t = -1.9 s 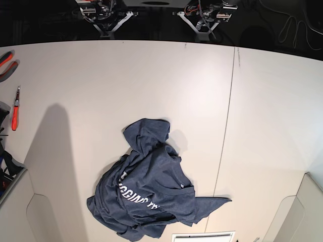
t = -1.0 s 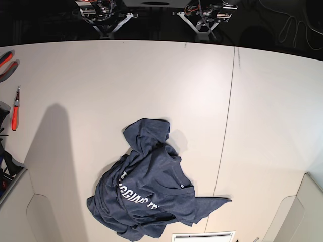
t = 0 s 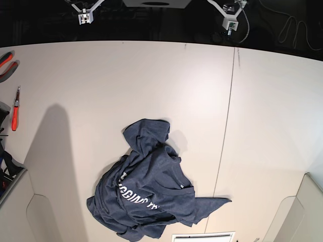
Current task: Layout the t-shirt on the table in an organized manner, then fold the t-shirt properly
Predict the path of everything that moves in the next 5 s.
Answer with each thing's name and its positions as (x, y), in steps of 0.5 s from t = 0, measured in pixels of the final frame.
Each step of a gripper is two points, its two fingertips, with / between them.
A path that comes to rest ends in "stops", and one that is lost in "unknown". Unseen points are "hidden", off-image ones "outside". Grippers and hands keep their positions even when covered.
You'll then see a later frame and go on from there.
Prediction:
navy blue t-shirt: (147, 188) (147, 188) (147, 188) (147, 188) (147, 188) (147, 188) (156, 186) (200, 181) (190, 158) (170, 139) (169, 136)
robot's left gripper: (211, 13)/(210, 13) (229, 11)/(229, 11) (229, 31)/(228, 31) (231, 95)/(230, 95) (256, 118)/(238, 112) (256, 117)/(238, 111) (258, 125)/(239, 119) (310, 126)/(293, 125) (319, 112)/(303, 112) (299, 110)/(283, 110) (292, 112)/(276, 110)
robot's right gripper: (99, 10)/(98, 10) (84, 20)/(83, 20) (76, 51)/(76, 51) (82, 97)/(65, 99) (149, 119)/(131, 126) (169, 161)/(153, 169) (157, 154)/(156, 155) (259, 171)/(258, 172) outside (51, 195)/(33, 192) (159, 163)/(147, 174)

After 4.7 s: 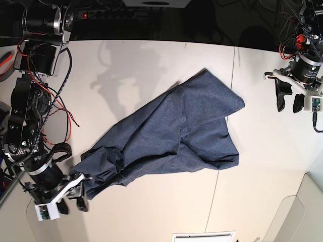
navy blue t-shirt: (169, 136) (169, 136) (169, 136) (169, 136) (168, 137) (163, 142) (163, 142) (163, 142) (163, 142) (163, 142) (155, 157)
robot's left gripper: (294, 112)/(277, 111) (292, 111)/(275, 109) (291, 109)/(275, 108) (291, 109)/(274, 108) (291, 109)/(274, 108) (291, 110)/(274, 108) (288, 108)/(272, 107) (288, 106)/(271, 105) (288, 106)/(271, 105) (288, 107)/(272, 106) (288, 110)/(272, 109)
robot's right gripper: (83, 209)/(66, 211) (182, 137)/(172, 152) (171, 168)/(160, 182) (159, 153)/(150, 168) (156, 177)/(156, 177) outside (169, 193)/(162, 200) (159, 163)/(152, 170) (155, 157)/(148, 163) (164, 188)/(164, 188) outside

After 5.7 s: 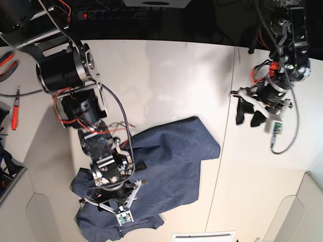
robot's left gripper: (254, 126)/(238, 123) (213, 148)/(198, 143) (214, 148)/(199, 143) (214, 147)/(199, 142) stops
robot's right gripper: (123, 213)/(112, 216) (77, 188)/(67, 188) (79, 169)/(72, 164) (71, 187)/(64, 183) (92, 184)/(92, 184) (101, 183)/(97, 187) (82, 202)/(76, 206) (96, 171)/(89, 178) (102, 181)/(95, 188) (105, 175)/(98, 181) (105, 161)/(105, 161)

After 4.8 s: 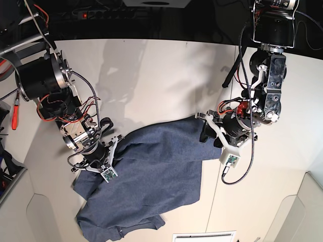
navy blue t-shirt: (145, 177) (145, 177) (145, 177) (145, 177) (145, 177) (145, 177) (145, 177) (145, 175) (142, 163) (141, 156) (140, 151)
robot's right gripper: (109, 169)/(109, 169) (104, 143)/(104, 143) (103, 141)/(96, 143) (107, 168)/(98, 161) (110, 183)/(103, 175) (109, 192)/(103, 185) (111, 175)/(108, 172) (110, 161)/(110, 161) (101, 145)/(101, 144) (110, 149)/(97, 142) (63, 154)/(52, 143)

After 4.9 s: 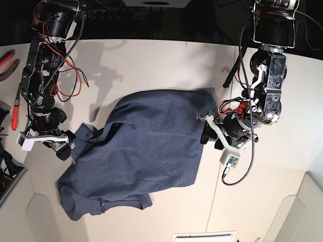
navy blue t-shirt: (140, 151) (140, 151) (140, 150) (140, 149) (141, 148) (163, 145) (160, 136) (159, 136) (159, 135) (159, 133) (159, 129)
robot's left gripper: (216, 147)/(201, 142) (215, 148)/(200, 143) (209, 167)/(203, 165) (144, 181)/(144, 181) (173, 166)/(173, 166) (234, 166)/(233, 166) (232, 171)/(232, 171) (229, 169)/(229, 169) (223, 169)/(223, 169) (219, 168)/(219, 168) (134, 178)/(134, 178)
robot's right gripper: (65, 160)/(53, 150) (78, 161)/(69, 150) (80, 146)/(80, 146) (82, 142)/(82, 141) (90, 141)/(89, 141) (77, 135)/(77, 134) (73, 103)/(73, 103) (60, 138)/(51, 136) (114, 153)/(109, 153) (105, 126)/(105, 126) (91, 105)/(91, 105)

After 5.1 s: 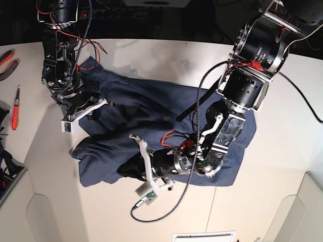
navy blue t-shirt: (159, 129) (158, 124) (158, 122) (158, 120) (160, 122) (161, 125) (161, 126) (160, 126) (153, 126) (141, 128) (138, 128)
robot's left gripper: (123, 173)/(122, 172) (98, 139)/(97, 139) (110, 138)/(110, 137) (107, 131)/(106, 130) (138, 166)/(137, 166) (203, 227)/(202, 227) (216, 189)/(215, 189) (215, 180)/(214, 180) (223, 170)/(223, 170) (246, 173)/(245, 173) (244, 150)/(235, 144)
robot's right gripper: (92, 104)/(92, 104) (100, 88)/(99, 88) (101, 82)/(100, 82) (102, 81)/(101, 81) (102, 80)/(102, 80) (102, 78)/(102, 78) (89, 130)/(88, 130) (99, 143)/(96, 142) (75, 128)/(75, 128) (42, 118)/(42, 118) (44, 119)/(44, 119)

